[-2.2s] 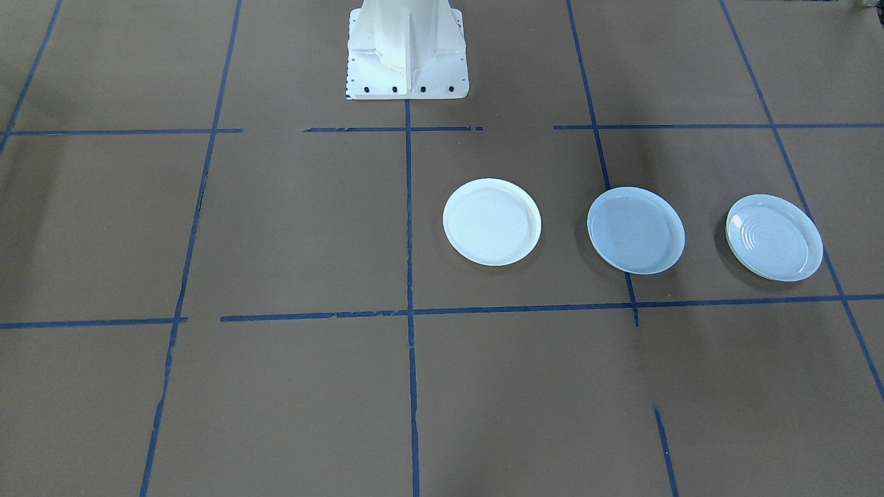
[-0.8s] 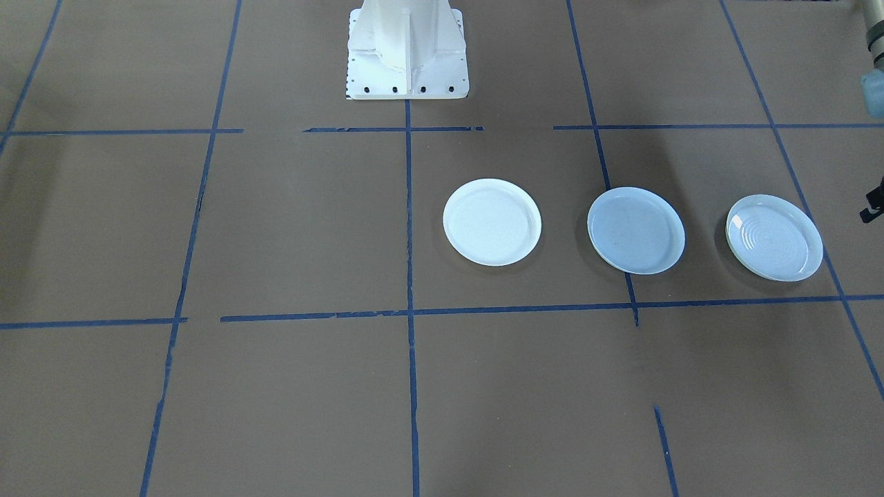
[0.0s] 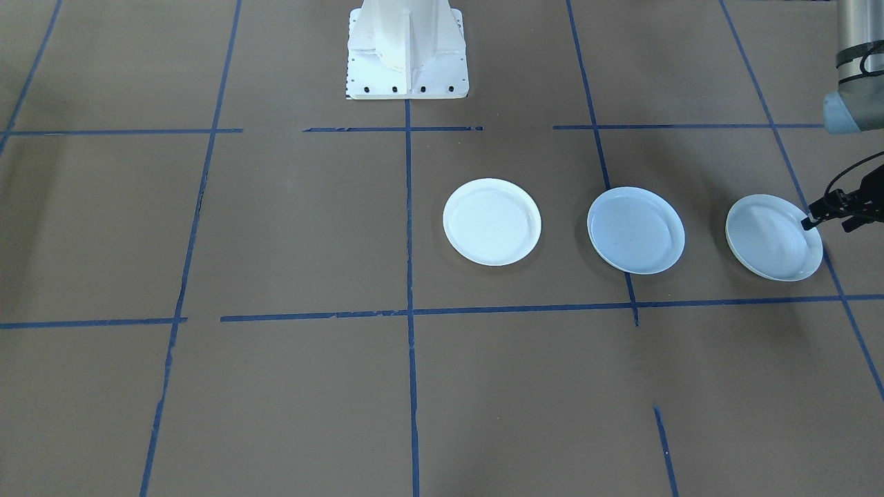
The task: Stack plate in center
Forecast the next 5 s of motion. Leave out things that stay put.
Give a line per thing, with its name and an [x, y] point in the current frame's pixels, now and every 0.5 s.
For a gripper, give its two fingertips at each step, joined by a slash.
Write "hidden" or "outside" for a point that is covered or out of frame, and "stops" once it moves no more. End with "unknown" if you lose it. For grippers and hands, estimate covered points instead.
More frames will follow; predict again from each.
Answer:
light blue plate: [773, 237] [773, 237] [772, 236] [758, 219] [729, 214] [681, 222] [654, 226] [640, 228] stops
black gripper: [801, 222]/[807, 231] [798, 223]/[802, 230] [795, 223]/[798, 228] [791, 211]/[794, 217] [766, 207]/[769, 212] [719, 209]/[721, 214] [685, 209]/[689, 216] [662, 209]/[667, 217] [612, 214]/[618, 222] [550, 222]/[556, 230] [533, 219]/[538, 227]

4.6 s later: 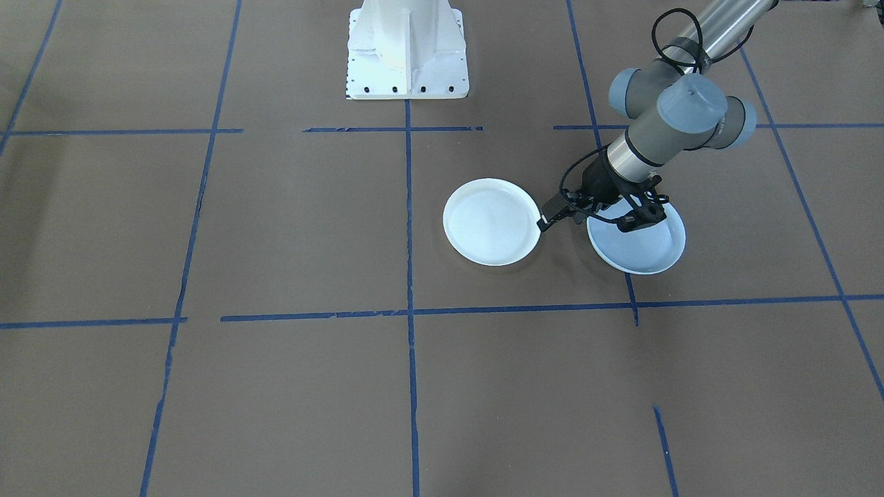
white plate: [492, 222] [489, 223] [487, 224] [504, 222] [571, 212] [616, 208] [627, 214] [638, 220] [640, 224] stops
black gripper: [537, 224]/[543, 232] [532, 218]/[537, 225] [527, 212]/[531, 219] [544, 207]/[546, 212] [613, 201]/[616, 206] [659, 198]/[662, 204] [670, 201]/[673, 207] [680, 204]/[684, 210] [723, 205]/[728, 212] [781, 205]/[786, 213] outside

